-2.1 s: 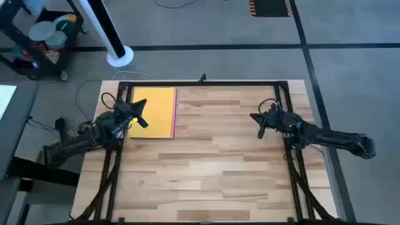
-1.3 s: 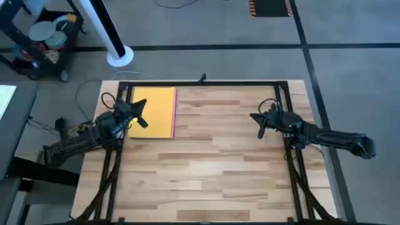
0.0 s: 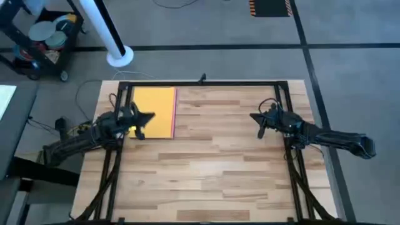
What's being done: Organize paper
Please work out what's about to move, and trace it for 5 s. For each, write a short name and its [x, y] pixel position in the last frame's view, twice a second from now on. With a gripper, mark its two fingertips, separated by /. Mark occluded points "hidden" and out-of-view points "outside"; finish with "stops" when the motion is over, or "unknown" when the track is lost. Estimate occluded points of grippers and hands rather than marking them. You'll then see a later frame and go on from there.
yellow paper sheet: [152, 112] [152, 112] [152, 112] [152, 112] [151, 112] [152, 112] [182, 115] [196, 118] [210, 121] [224, 124] [224, 124]
left gripper: [155, 114]/[155, 113] [159, 128]/[158, 122] [163, 140]/[162, 129] [165, 142]/[164, 130] [164, 141]/[163, 131] [165, 139]/[164, 133] [177, 137]/[177, 135] [188, 139]/[189, 135] [198, 140]/[200, 135] [209, 141]/[211, 136] [214, 121]/[213, 118]

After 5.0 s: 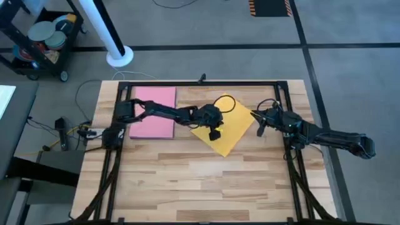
yellow paper sheet: [224, 124] [222, 131] [211, 147] [211, 147] [211, 149] [205, 155] [196, 160] [195, 160] [194, 161] [191, 164] [185, 167]
left gripper: [214, 121]/[213, 118] [214, 128]/[214, 126] [206, 141]/[206, 139] [201, 134]/[201, 132] [202, 138]/[203, 135] [195, 146]/[196, 143] [185, 152]/[185, 150] [185, 153]/[185, 150] [186, 156]/[186, 154] [182, 162]/[182, 160] [174, 166]/[173, 164]
right gripper: [250, 113]/[251, 111] [251, 112]/[251, 111] [251, 112]/[251, 111] [249, 115]/[249, 113] [246, 114]/[247, 112] [246, 113]/[247, 111] [247, 113]/[248, 112] [246, 117]/[246, 115] [244, 122]/[244, 121] stops

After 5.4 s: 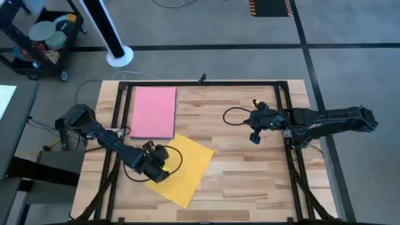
yellow paper sheet: [180, 169] [179, 175] [177, 186] [172, 187] [162, 185] [161, 184] [159, 184] [156, 184] [153, 184] stops
left gripper: [166, 170]/[165, 168] [166, 170]/[165, 169] [170, 169]/[169, 167] [168, 168]/[167, 166] [161, 167]/[159, 166] [165, 168]/[164, 166] [168, 167]/[167, 166] [165, 167]/[163, 166] [162, 167]/[160, 166] [160, 157]/[158, 152] [162, 146]/[156, 135]

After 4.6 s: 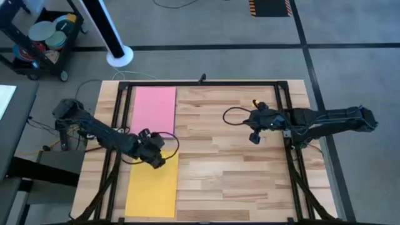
pink paper sheet: [153, 112] [153, 112] [154, 110] [160, 110] [185, 112] [203, 112] [206, 109] [207, 110] [207, 111] [206, 113] [205, 114]
left gripper: [160, 156]/[157, 150] [162, 144]/[156, 133] [161, 140]/[156, 131] [163, 134]/[162, 132] [177, 134]/[176, 132] [191, 131]/[190, 129] [200, 129]/[199, 127] stops

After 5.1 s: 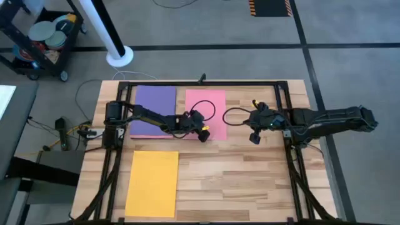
purple paper sheet: [153, 111] [153, 111] [153, 111] [153, 110] [153, 110] [155, 112] [157, 114] [162, 117] [168, 121] [168, 121] [172, 120]
left gripper: [199, 128]/[199, 126] [186, 133]/[185, 129] [167, 138]/[164, 131] [161, 139]/[157, 130] [162, 139]/[158, 129] [164, 140]/[160, 132] [166, 141]/[163, 135] [171, 140]/[170, 136] [179, 141]/[178, 137] [174, 149]/[174, 140] [177, 149]/[177, 141]

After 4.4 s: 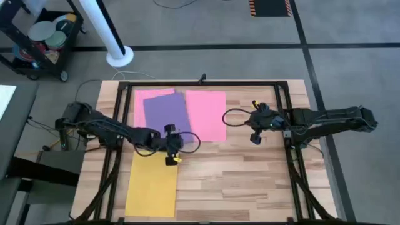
pink paper sheet: [205, 115] [205, 115] [205, 115] [206, 115] [209, 116] [212, 116] stops
purple paper sheet: [168, 121] [171, 120] [175, 120] [188, 120] [215, 122] [240, 124] [252, 127] [249, 133] stops
left gripper: [174, 149]/[173, 140] [176, 149]/[176, 140] [179, 149]/[179, 141] [188, 148]/[188, 141] [207, 145]/[207, 140] [227, 144]/[227, 141] [245, 150]/[245, 148] [240, 156]/[241, 149] [218, 122]/[217, 120] [212, 121]/[212, 118] [207, 119]/[206, 116]
right gripper: [244, 123]/[244, 121] [244, 123]/[244, 121] [244, 123]/[244, 121] [244, 123]/[244, 121] [244, 123]/[244, 121] [244, 122]/[244, 121] [244, 122]/[244, 121] [244, 122]/[244, 121] [246, 122]/[247, 120] [245, 128]/[245, 127] [244, 135]/[244, 133]

